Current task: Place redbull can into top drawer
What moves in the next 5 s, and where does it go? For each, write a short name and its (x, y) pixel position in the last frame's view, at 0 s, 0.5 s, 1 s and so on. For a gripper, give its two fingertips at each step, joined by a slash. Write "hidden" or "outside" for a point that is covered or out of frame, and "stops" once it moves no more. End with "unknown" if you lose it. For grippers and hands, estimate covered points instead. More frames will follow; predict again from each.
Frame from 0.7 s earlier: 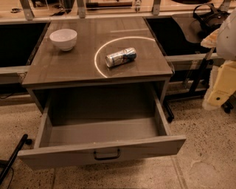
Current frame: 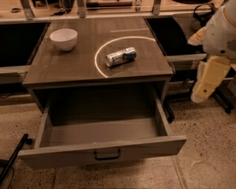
silver and blue Red Bull can: (121, 58) (121, 58) (121, 58) (121, 58) (121, 58) (121, 58) (121, 58) (120, 58) (119, 58) (116, 60) (115, 60)
robot gripper: (195, 100)/(189, 42) (171, 89)/(164, 42) (162, 83)/(156, 41) (159, 80)/(153, 40) (153, 76)/(147, 38) (146, 74)/(139, 39) (139, 72)/(130, 39) (135, 74)/(126, 44) (131, 75)/(122, 49) (128, 71)/(123, 53) (128, 69)/(124, 53)

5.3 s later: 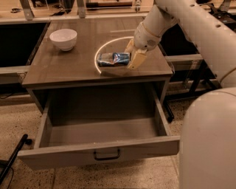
silver and blue Red Bull can: (114, 60) (113, 63) (106, 68) (105, 73) (103, 84) (102, 103) (105, 110) (108, 113) (110, 111) (112, 114) (121, 131)
robot gripper: (129, 68)/(125, 53) (129, 71)/(125, 54) (123, 78)/(120, 60) (121, 82)/(119, 64) (119, 93)/(118, 76) (118, 111)/(117, 95) (120, 119)/(120, 103) (122, 122)/(123, 107) (122, 121)/(124, 106) (122, 121)/(124, 102) (124, 127)/(126, 96)

